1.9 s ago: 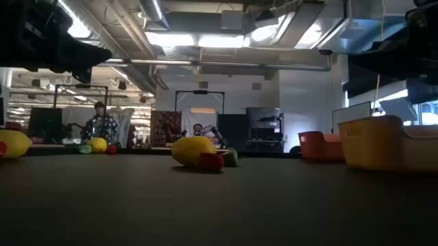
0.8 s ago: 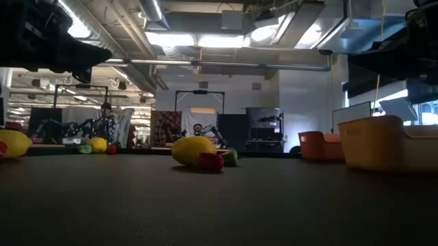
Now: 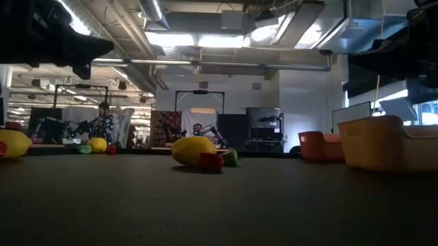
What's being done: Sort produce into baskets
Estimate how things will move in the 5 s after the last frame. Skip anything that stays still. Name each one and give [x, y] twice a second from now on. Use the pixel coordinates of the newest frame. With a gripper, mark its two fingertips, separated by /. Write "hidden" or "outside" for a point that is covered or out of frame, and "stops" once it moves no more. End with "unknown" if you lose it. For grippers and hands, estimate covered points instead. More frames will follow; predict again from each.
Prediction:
small green pepper: [229, 159] [229, 159] [229, 159] [229, 159] [229, 159] [229, 159] [229, 159] [229, 159] [229, 159] [229, 159] [233, 139]
left gripper: [113, 44]/[114, 47] [116, 42]/[117, 45] [116, 58]/[117, 60] [117, 66]/[117, 68] [119, 61]/[120, 63] [126, 56]/[126, 59] [132, 51]/[132, 54] [136, 49]/[136, 51] [136, 49]/[136, 51] [136, 49]/[136, 52] [136, 59]/[136, 62]
right gripper: [348, 57]/[348, 60] [341, 53]/[341, 57] [338, 64]/[338, 66] [336, 65]/[336, 67] [324, 62]/[324, 64] [291, 74]/[294, 77] [258, 87]/[263, 90] [236, 107]/[242, 110] [230, 140]/[235, 141] [222, 163]/[223, 159] [226, 143]/[228, 141]

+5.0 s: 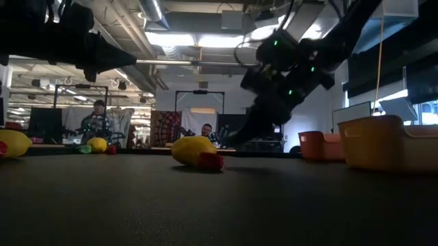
small green pepper: [233, 139] [263, 108] [294, 104] [314, 120] hidden hidden hidden hidden hidden hidden hidden
right gripper: [226, 143]/[228, 141] [257, 111]/[259, 111] [289, 106]/[291, 106] [310, 122]/[312, 122] [318, 138]/[322, 138] [299, 122]/[308, 122] [256, 104]/[265, 106] [224, 126]/[233, 127] [215, 138]/[225, 139] [207, 135]/[217, 136] [201, 139]/[211, 140]

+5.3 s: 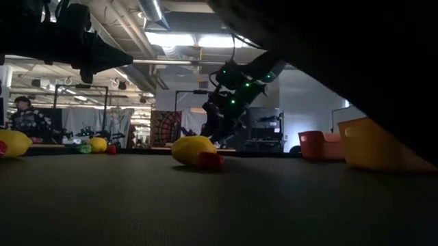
left gripper: [132, 58]/[133, 61] [132, 55]/[133, 57] [133, 62]/[136, 56] [147, 68]/[153, 60] [171, 75]/[179, 70] [188, 101]/[200, 98] [187, 113]/[200, 110] [186, 126]/[200, 122] [186, 136]/[200, 133] [186, 143]/[199, 140] [186, 150]/[199, 147]
right gripper: [197, 143]/[207, 145] [211, 141]/[219, 142] [210, 139]/[217, 143] [213, 126]/[219, 129] [219, 107]/[224, 109] [233, 127]/[237, 129] stops

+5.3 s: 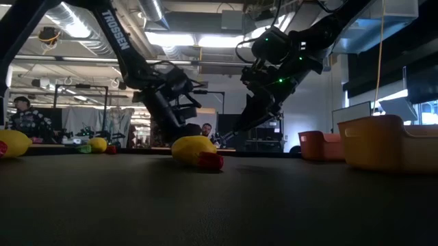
small red pepper: hidden hidden [203, 134] [209, 106] [216, 104] [224, 92] [226, 91] [240, 86] [253, 81] hidden hidden
left gripper: [186, 154]/[198, 152] [194, 146]/[201, 143] [201, 137]/[203, 135] [207, 109]/[209, 107] [214, 107]/[216, 105] [221, 96]/[223, 94] [222, 94]/[224, 92] [218, 97]/[222, 93] [214, 100]/[220, 94] stops
right gripper: [233, 129]/[237, 131] [236, 133]/[241, 135] [240, 137]/[244, 138] [233, 133]/[238, 135] [239, 106]/[245, 112] [224, 84]/[231, 92] [220, 86]/[226, 90] [233, 83]/[237, 86] [256, 84]/[260, 87] [309, 105]/[313, 107] [362, 126]/[366, 127]

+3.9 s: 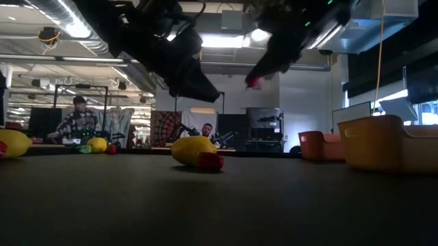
yellow lemon: [194, 151] [194, 151] [194, 151] [194, 151] [194, 151] [194, 151] [194, 151] [205, 150] [228, 94] [246, 50] [246, 47]
left gripper: [214, 100]/[220, 94] [214, 100]/[220, 94] [214, 100]/[220, 94] [214, 100]/[220, 94] [213, 102]/[220, 94] [210, 108]/[214, 96] [194, 129]/[193, 124] [198, 163]/[196, 154] [224, 99]/[223, 98] [244, 49]/[243, 55] [242, 52]/[242, 58]
right gripper: [246, 80]/[249, 83] [299, 101]/[302, 103] [352, 122]/[355, 123] [380, 139]/[389, 139] [348, 102]/[350, 107] [309, 77]/[309, 87] [303, 110]/[306, 111] [289, 105]/[292, 107] [260, 61]/[268, 69] [241, 36]/[250, 48] [242, 40]/[250, 49]

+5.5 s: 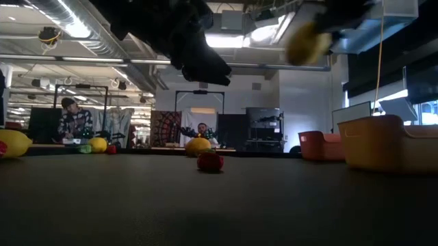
left gripper: [229, 83]/[231, 70] [229, 83]/[231, 70] [229, 83]/[231, 70] [229, 83]/[231, 70] [229, 83]/[231, 70] [229, 83]/[231, 70] [224, 90]/[225, 78] [210, 106]/[210, 96] [204, 124]/[205, 115] [206, 141]/[209, 132] [207, 159]/[213, 148]
right gripper: [313, 29]/[318, 48] outside outside outside outside outside outside [320, 52]/[323, 68] [311, 60]/[314, 74] [297, 73]/[300, 83] [282, 87]/[286, 91]

